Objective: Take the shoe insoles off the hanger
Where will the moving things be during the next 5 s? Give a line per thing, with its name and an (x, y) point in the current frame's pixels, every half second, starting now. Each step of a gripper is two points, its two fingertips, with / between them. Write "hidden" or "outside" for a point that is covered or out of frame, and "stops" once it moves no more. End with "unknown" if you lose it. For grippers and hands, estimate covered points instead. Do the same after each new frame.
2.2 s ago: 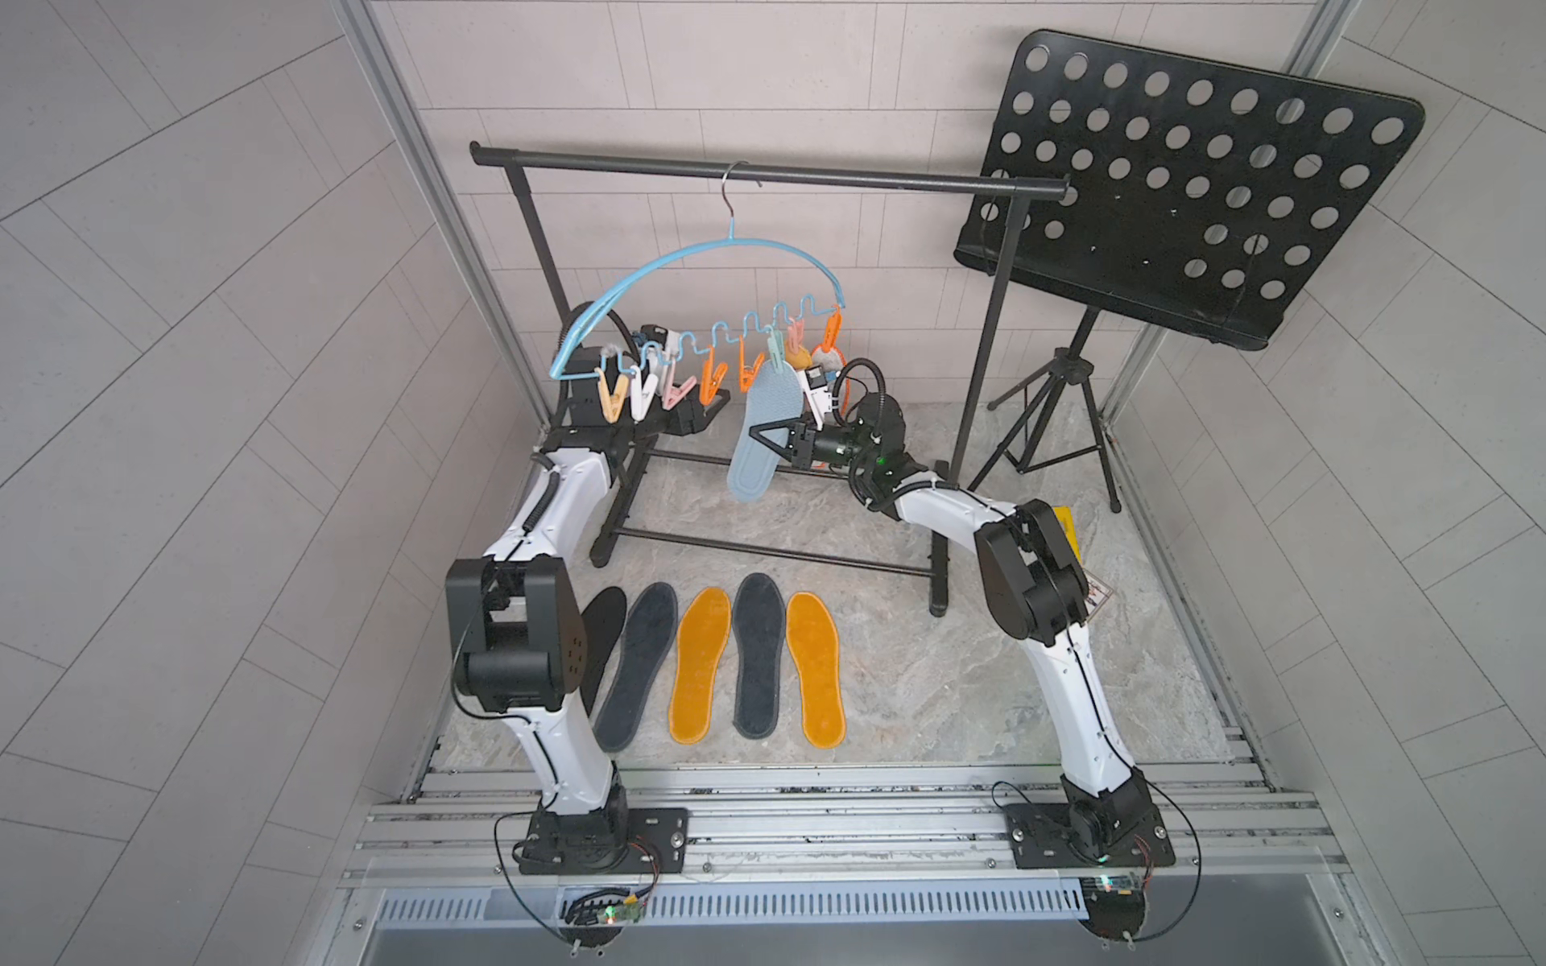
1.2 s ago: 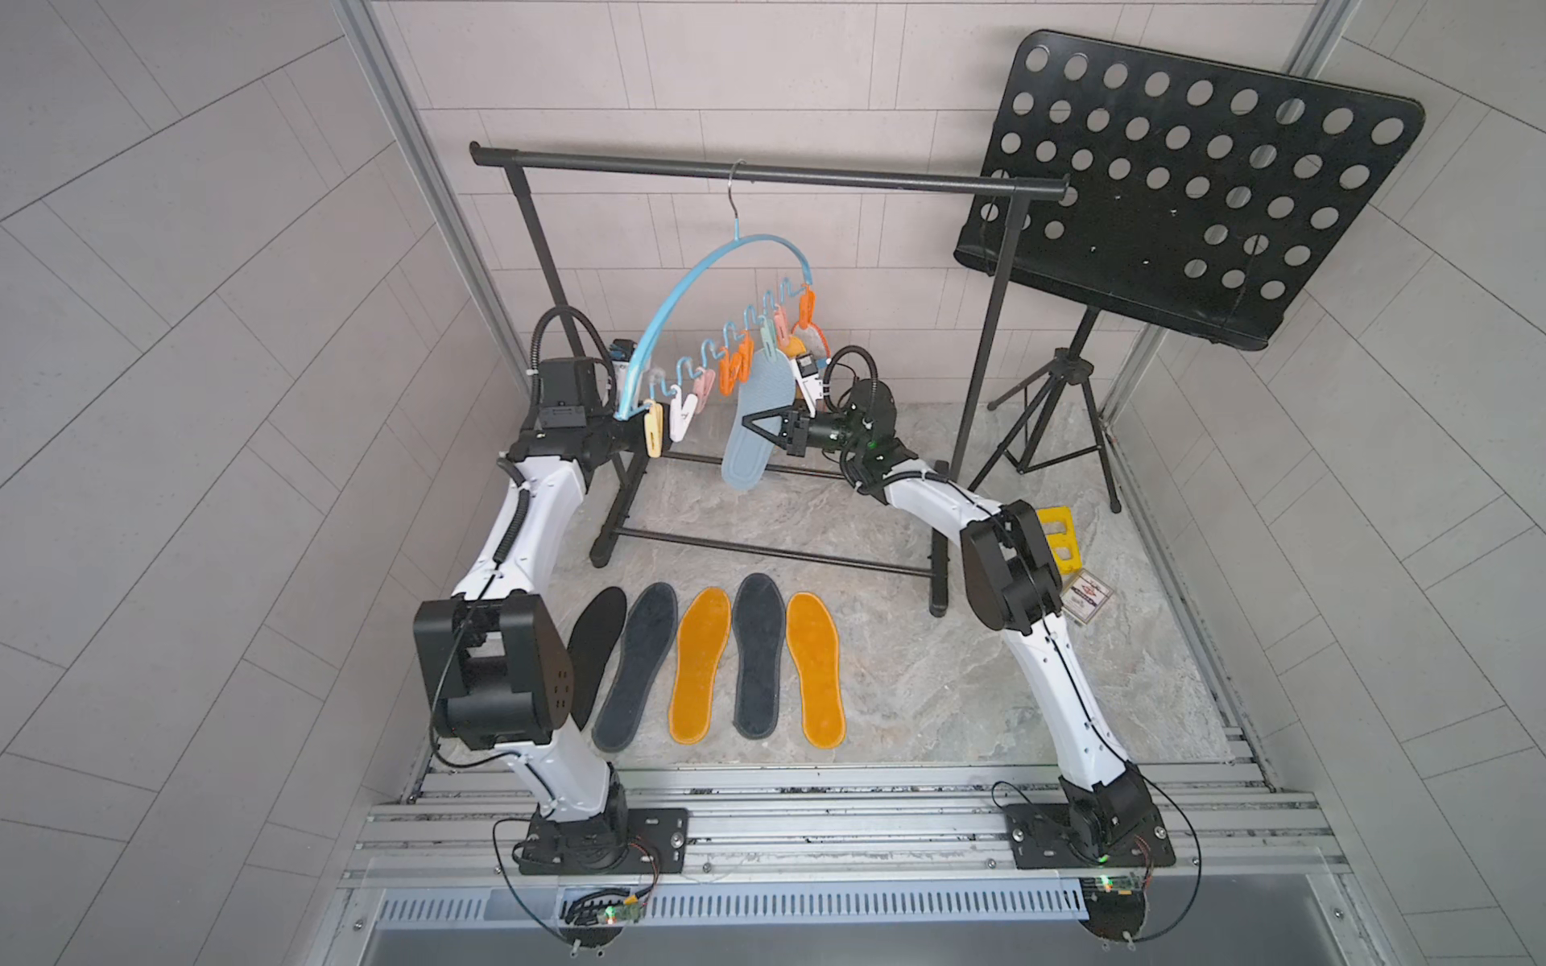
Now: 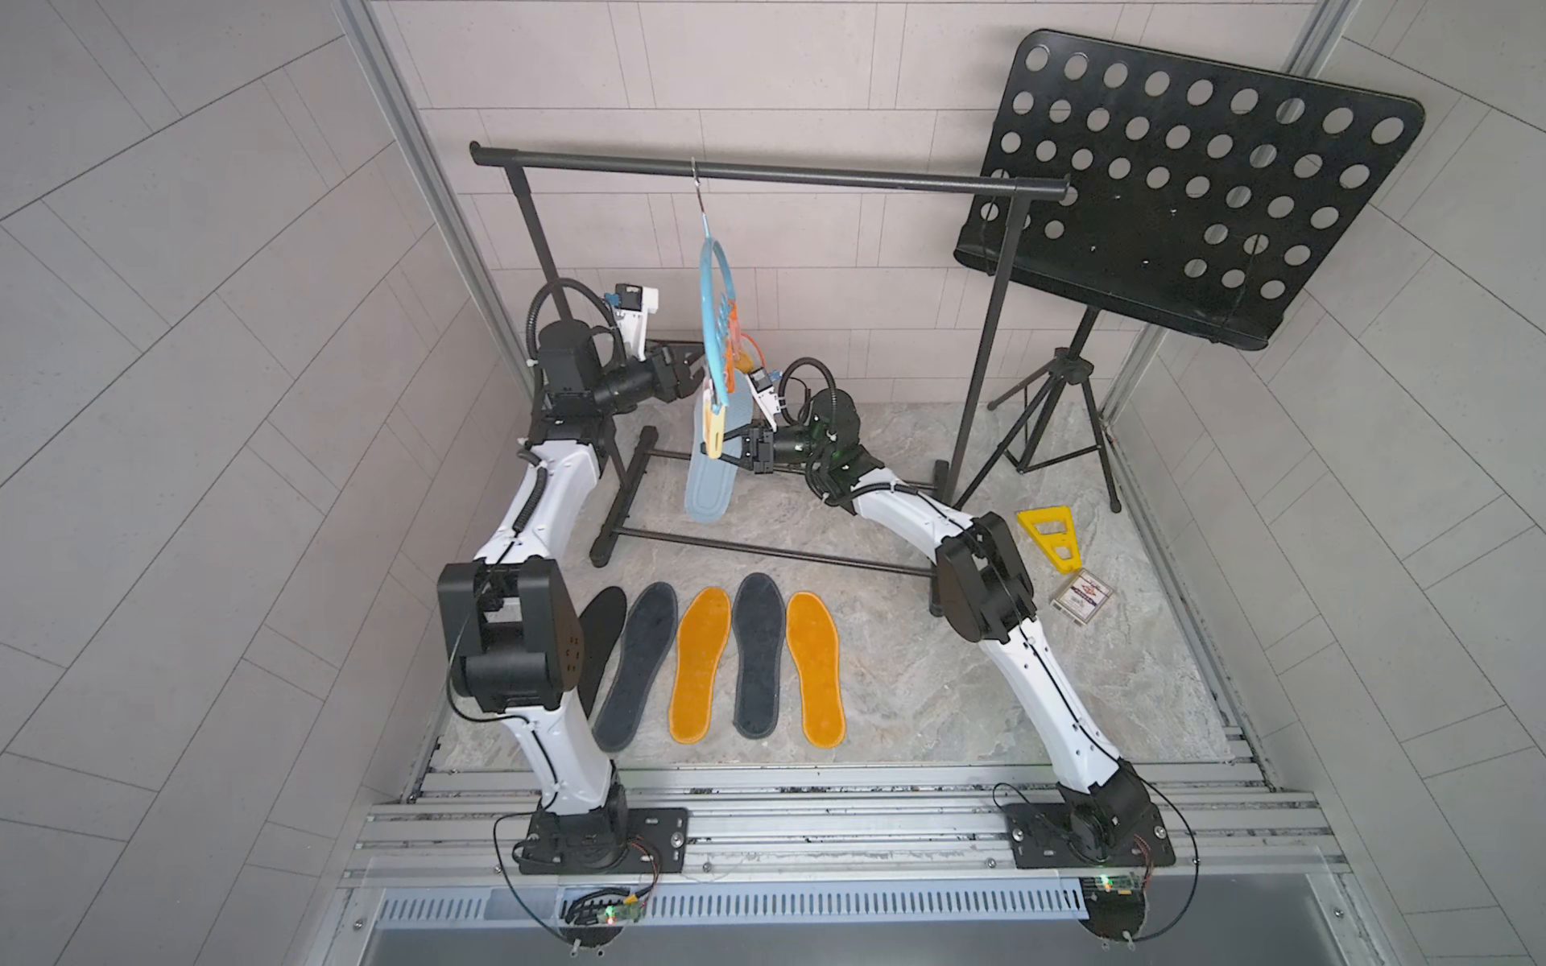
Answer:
yellow insole: (739, 394) (734, 427) (725, 415) (745, 396) (758, 389) (776, 383) (783, 394) (722, 400) (751, 391) (762, 394) (766, 400)
grey insole with orange rim: (742, 382) (705, 411) (708, 406) (734, 383) (766, 379) (788, 374) (843, 386) (687, 382) (748, 362) (766, 369) (769, 383)
blue clip hanger: (720, 331) (773, 326) (768, 333) (739, 335) (732, 333) (728, 330) (713, 326) (774, 326) (768, 326) (739, 326) (706, 326)
left gripper: (715, 348)/(713, 374) (732, 345)/(730, 367) (737, 348)/(732, 369) (732, 351)/(728, 373) (734, 350)/(732, 372) (742, 345)/(740, 367) (746, 343)/(744, 365) (762, 345)/(760, 362) (757, 355)/(755, 372) (747, 363)/(746, 378) (736, 370)/(736, 383)

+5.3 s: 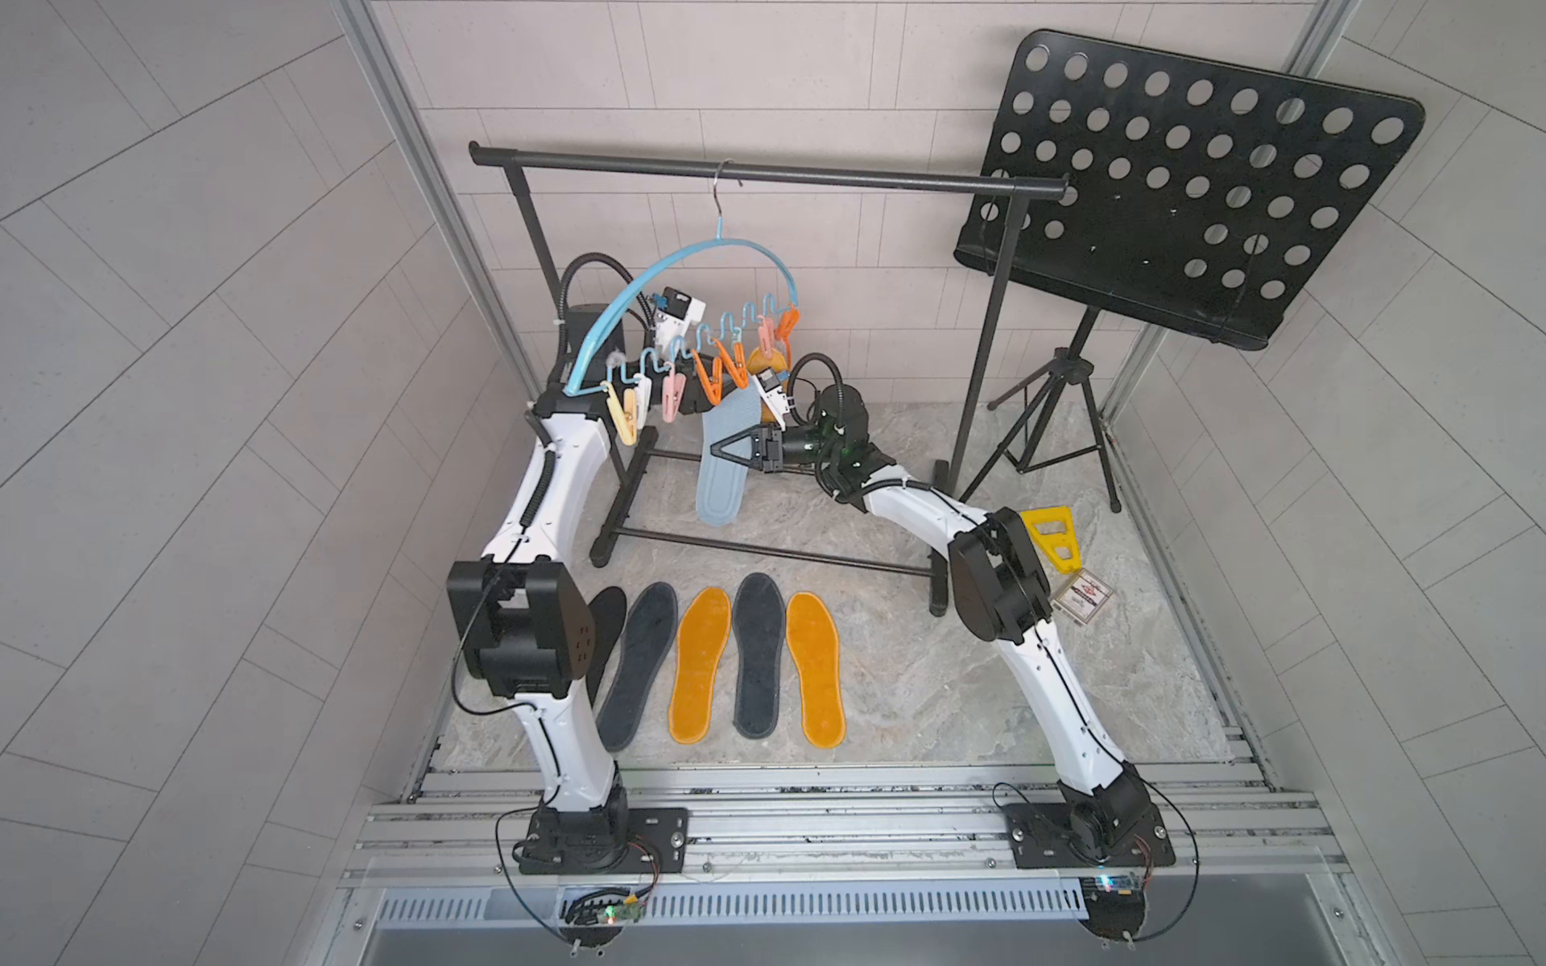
light blue insole: (730, 454) (720, 461) (725, 474) (783, 529) (877, 613) (869, 644) stops
yellow insole: (768, 403) (755, 396) (732, 398) (713, 405) (715, 404) (719, 399) (706, 408) (711, 406) (712, 407) (718, 399) (719, 392)
grey insole with orange rim: (771, 391) (757, 383) (720, 376) (694, 375) stops
blue clip hanger: (686, 326) (701, 329) (741, 329) (762, 327) (755, 330) (752, 331) (757, 327) stops
left gripper: (730, 374)/(730, 386) (734, 356)/(734, 368) (736, 347)/(734, 361) (736, 346)/(733, 361) (731, 347)/(726, 364) (726, 348)/(723, 367) (730, 350)/(728, 365) (730, 352)/(728, 366) (728, 354)/(725, 370) (726, 379)/(723, 394) (713, 480)/(706, 497)
right gripper: (710, 447)/(713, 452) (701, 452)/(703, 457) (708, 471)/(711, 476) (768, 532)/(771, 537) (867, 616)/(871, 621) (860, 644)/(866, 649) (862, 638)/(885, 644) (937, 590)/(957, 617) (980, 587)/(998, 626) (975, 615)/(998, 659) (972, 614)/(997, 660)

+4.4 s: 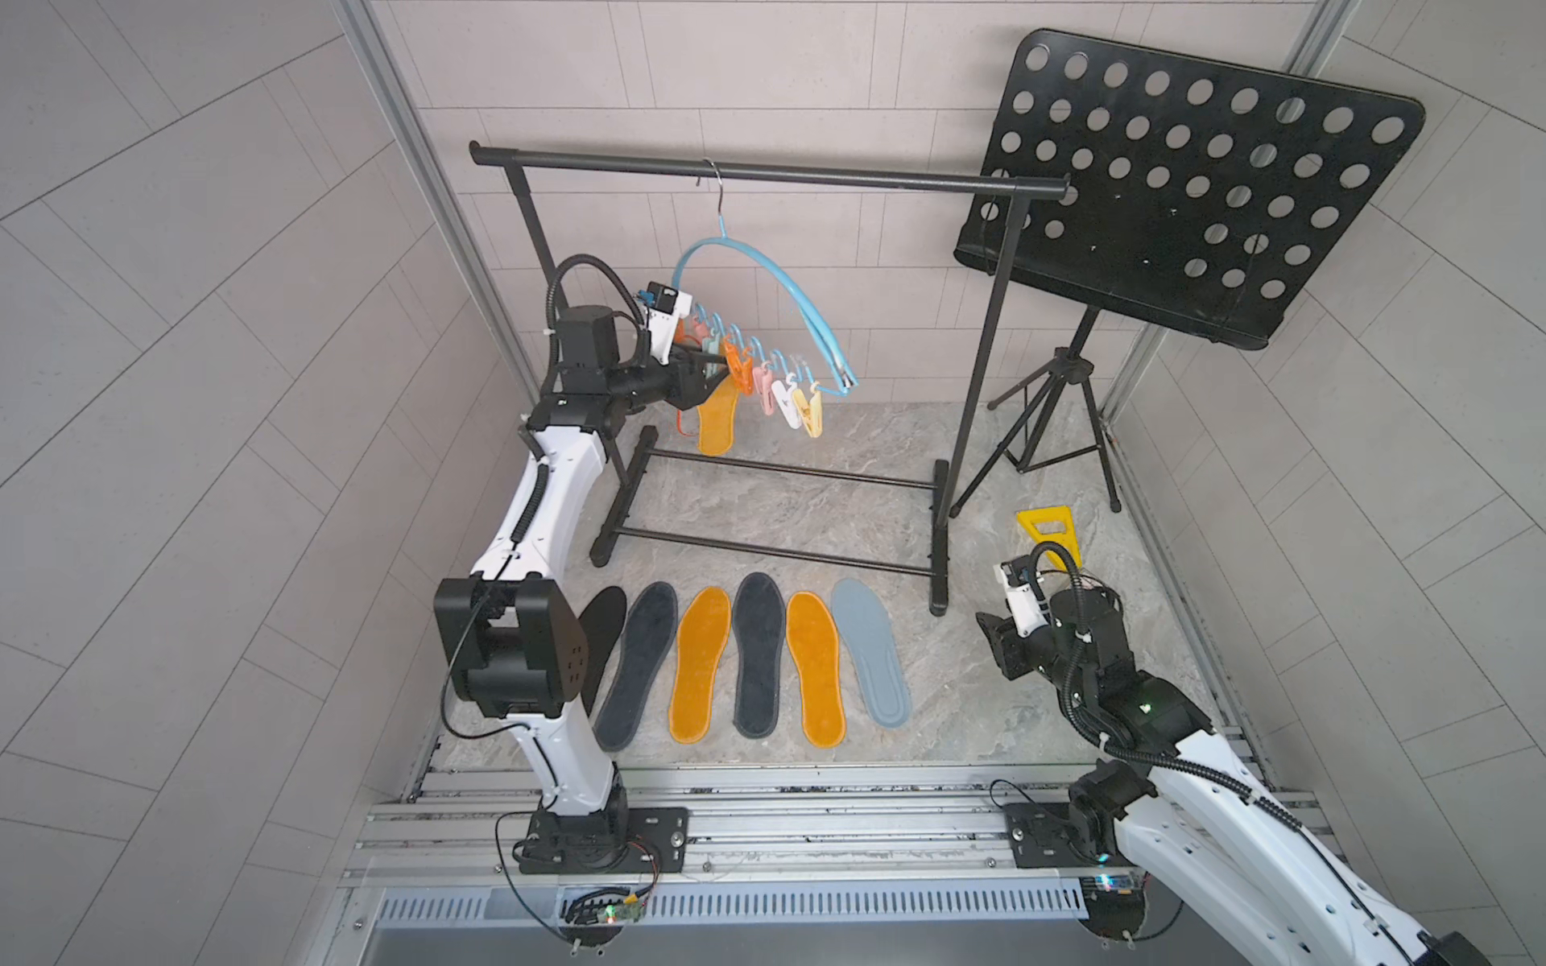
yellow insole: (717, 401) (720, 391) (716, 395) (744, 381) (738, 365) (736, 367) (736, 372) (733, 376) (745, 399) (744, 407) (739, 417)
grey insole with orange rim: (688, 377) (693, 374) (715, 364) (733, 351) (752, 346) (766, 353) (777, 362) (784, 369) (790, 393) (804, 396) (805, 396)
blue clip hanger: (758, 324) (758, 316) (742, 326) (731, 332) (710, 329) (694, 327) (686, 326) (694, 325) (687, 322) (668, 306) (667, 306)
left gripper: (730, 360)/(727, 374) (713, 456)/(705, 473) (715, 573)/(707, 594) (719, 600)/(712, 626) (722, 603)/(715, 630) (724, 605)/(716, 632) (725, 606)/(717, 633) (725, 606)/(717, 633) (707, 546)/(703, 574) (700, 451)/(696, 472) (724, 391)/(717, 412)
right gripper: (976, 616)/(998, 659) (974, 613)/(998, 659) (967, 617)/(994, 663) (955, 620)/(987, 668) (853, 532)/(885, 567) (787, 436)/(815, 472) (746, 363)/(770, 404) (745, 372)/(768, 411) (759, 390)/(774, 414) (760, 399)/(767, 408) (757, 407)/(762, 412)

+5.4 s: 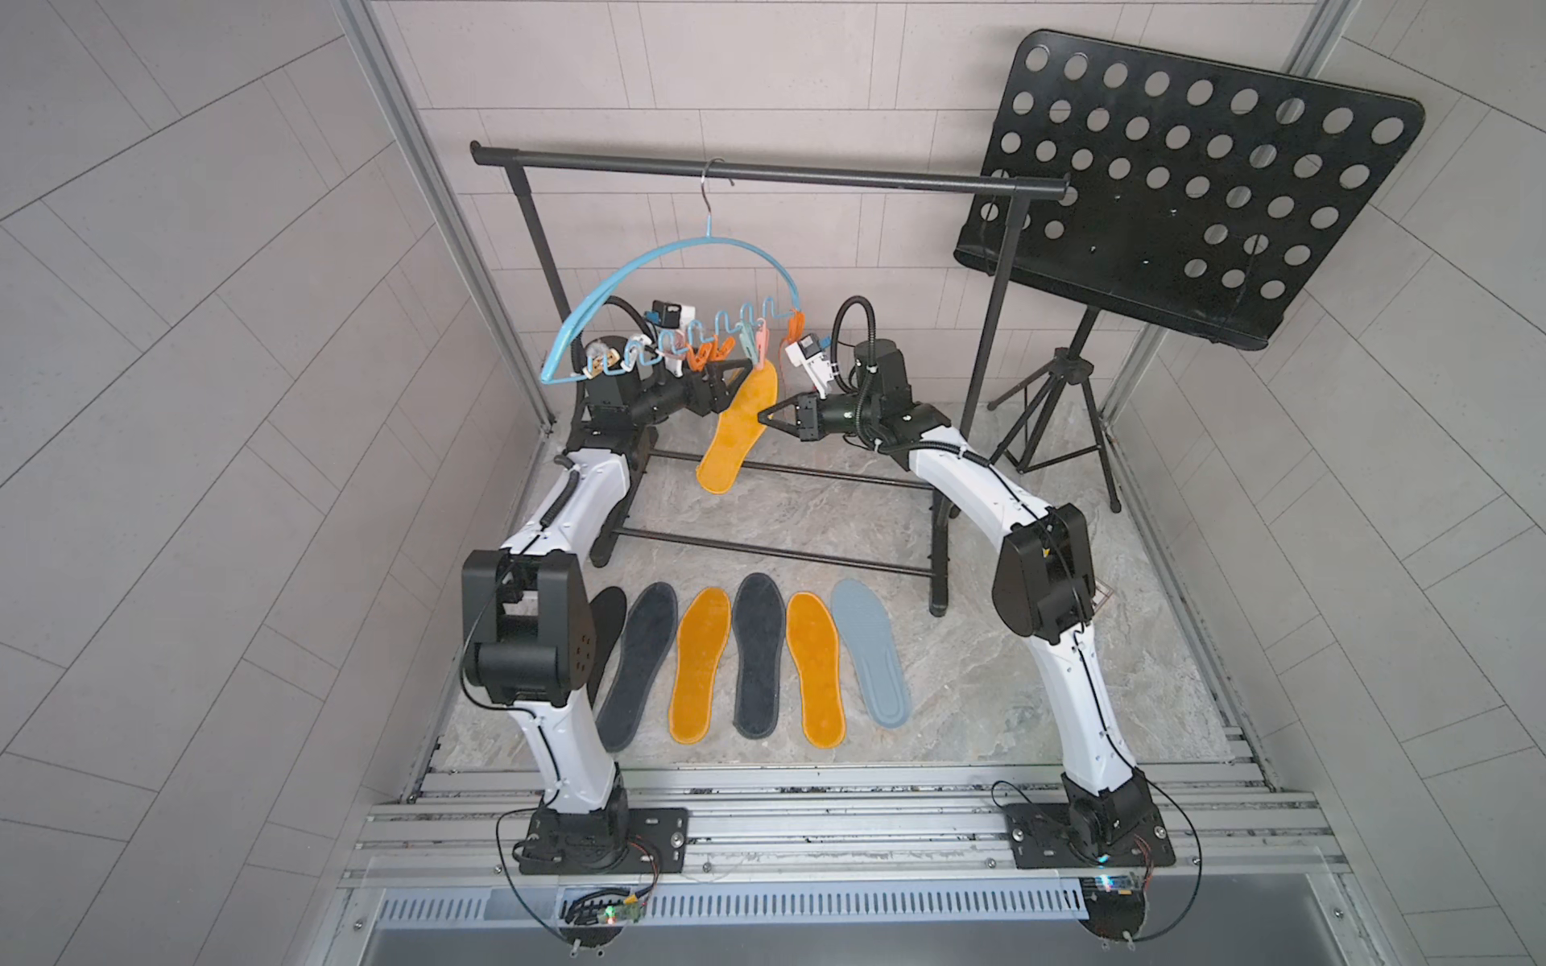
yellow insole: (737, 427) (739, 431) (742, 434) (744, 437) (742, 442) (738, 447) (737, 451) (738, 452) (759, 472) (816, 524) (961, 639)
grey insole with orange rim: (800, 398) (804, 401) (809, 403) (814, 406) (802, 423) (798, 418) (800, 418) (798, 419) (782, 413) (763, 406) (735, 394)
blue clip hanger: (676, 314) (673, 314) (670, 314) (667, 314) (662, 312) (668, 318) (660, 313) (656, 312) (681, 322) (717, 331) (750, 329)
left gripper: (751, 360)/(742, 384) (741, 367)/(732, 389) (730, 374)/(722, 394) (720, 382)/(713, 398) (744, 353)/(739, 377) (762, 359)/(757, 383) (768, 363)/(763, 384) (763, 359)/(758, 377) (760, 355)/(756, 371) (751, 348)/(749, 365) (739, 342)/(735, 367)
right gripper: (756, 415)/(761, 420) (759, 417)/(763, 422) (763, 419)/(766, 423) (766, 420)/(768, 425) (763, 427)/(766, 432) (760, 431)/(762, 436) (758, 434)/(761, 439) (758, 436)/(762, 441) (776, 455)/(779, 460) (831, 502)/(833, 507) (972, 611)/(974, 618)

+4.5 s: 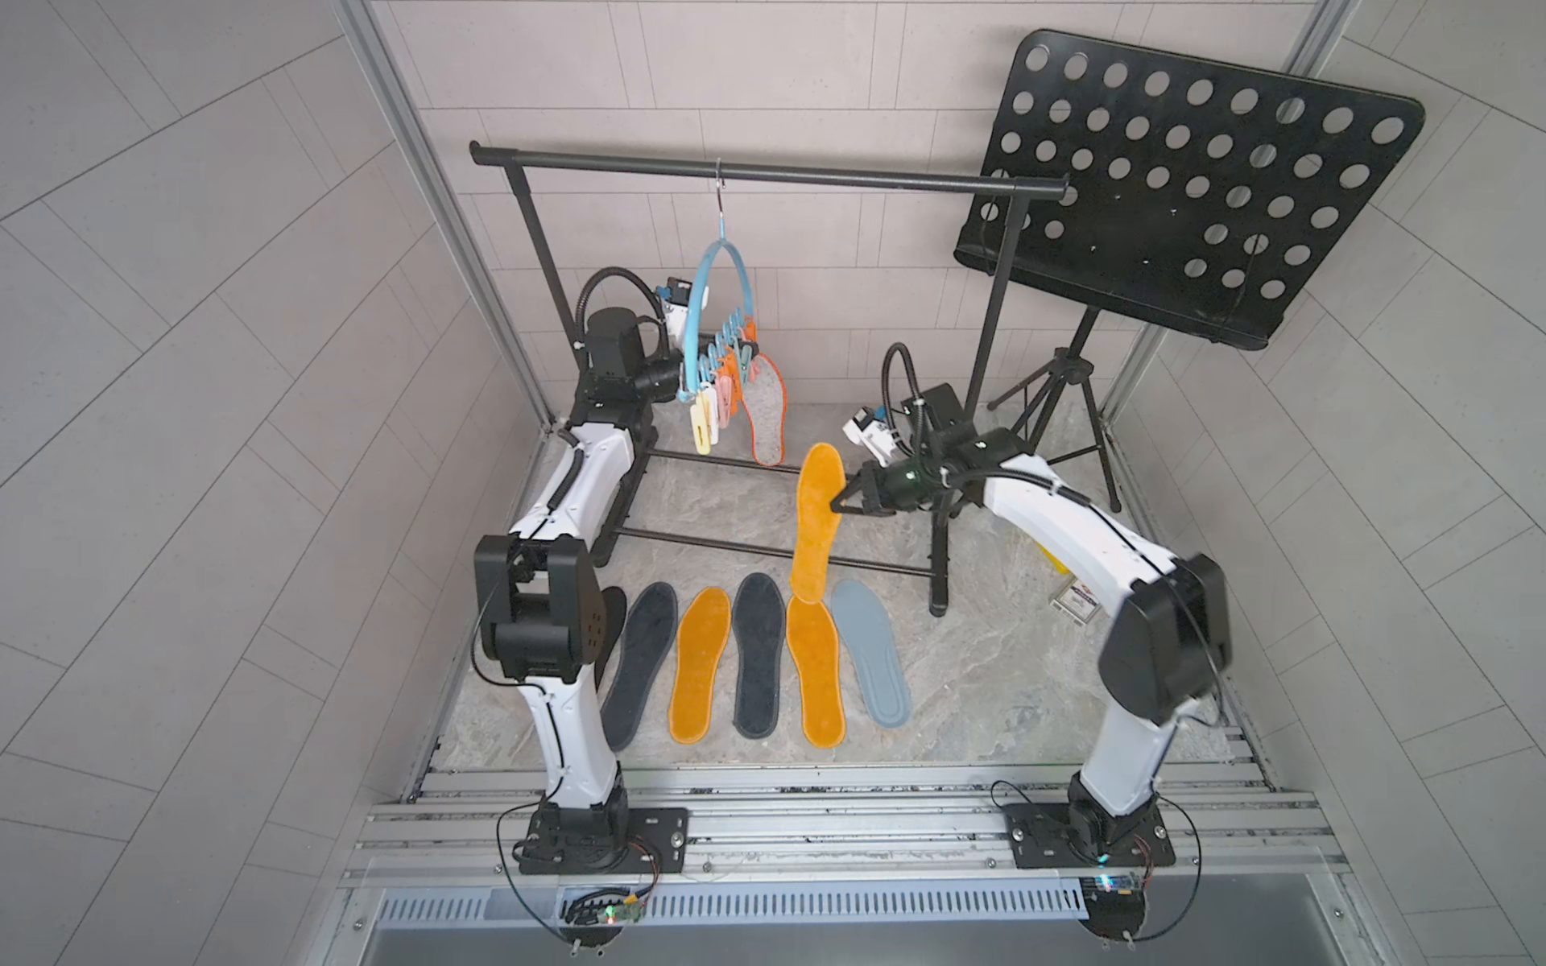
yellow insole: (816, 524) (961, 639) (981, 660) (970, 657) stops
grey insole with orange rim: (763, 406) (735, 394) (727, 393) (723, 394) (720, 396) (729, 394) (727, 392) (713, 372) (706, 354) (725, 361) (715, 337)
blue clip hanger: (717, 331) (750, 329) (755, 328) (753, 328) (751, 328) (752, 328) (754, 334) (749, 335) (743, 331) (745, 330) (731, 327)
left gripper: (751, 348)/(749, 365) (739, 342)/(735, 367) (735, 340)/(731, 367) (732, 339)/(729, 367) (730, 338)/(727, 367) (727, 338)/(725, 367) (737, 369)/(735, 393) (742, 485)/(740, 511) (729, 612)/(728, 646) (692, 609)/(692, 650) (697, 612)/(696, 653)
right gripper: (831, 502)/(833, 507) (972, 611)/(974, 618) (997, 609)/(1002, 617) (992, 578)/(1002, 589) (988, 548)/(1002, 560) (995, 594)/(1012, 627) (994, 614)/(1012, 653) (993, 614)/(1011, 655) (987, 616)/(1007, 657) (945, 605)/(973, 643) (823, 515)/(852, 546)

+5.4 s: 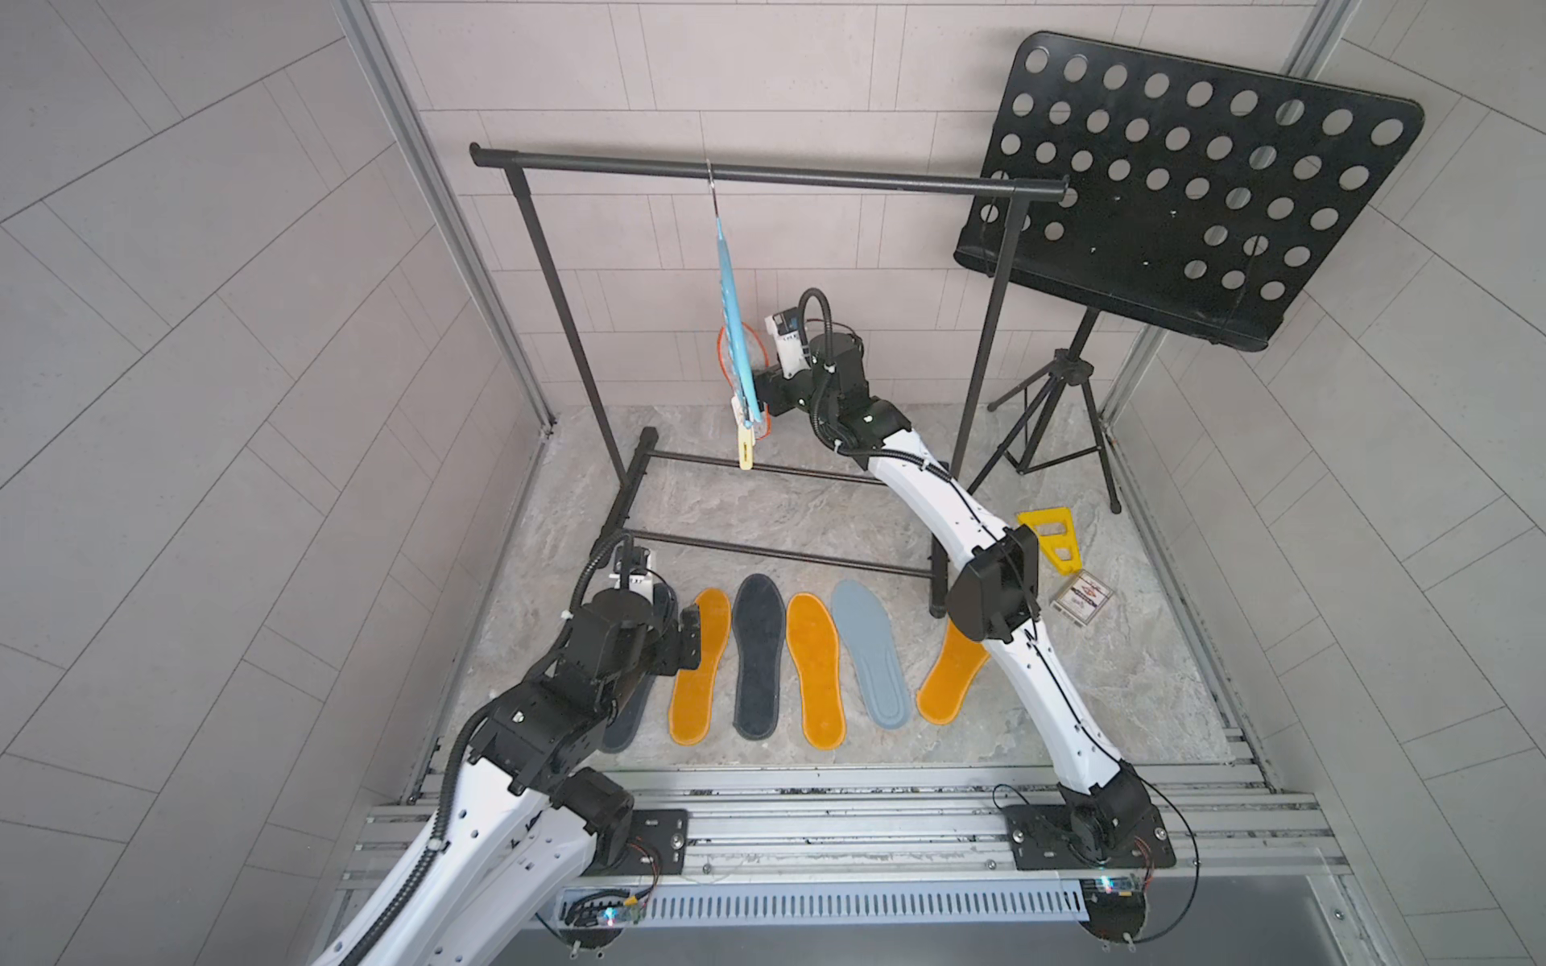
grey insole with orange rim: (742, 379) (720, 321) (731, 353) (718, 353) (709, 355) (690, 360) (677, 361) (674, 370) (683, 357) (689, 361) (727, 345)
left gripper: (700, 616)/(698, 657) (722, 623)/(713, 674) (724, 626)/(715, 677) (727, 630)/(717, 681) (728, 630)/(719, 681) (734, 590)/(727, 635) (724, 497)/(723, 535) (710, 403)/(713, 437) (717, 369)/(719, 403) stops
right gripper: (744, 374)/(763, 411) (744, 374)/(766, 411) (737, 370)/(758, 412) (749, 369)/(769, 414) (754, 374)/(772, 417) (744, 394)/(765, 431) (762, 418)/(784, 452) (796, 436)/(818, 469) (812, 442)/(836, 474) (824, 442)/(848, 476) (826, 444)/(850, 476)

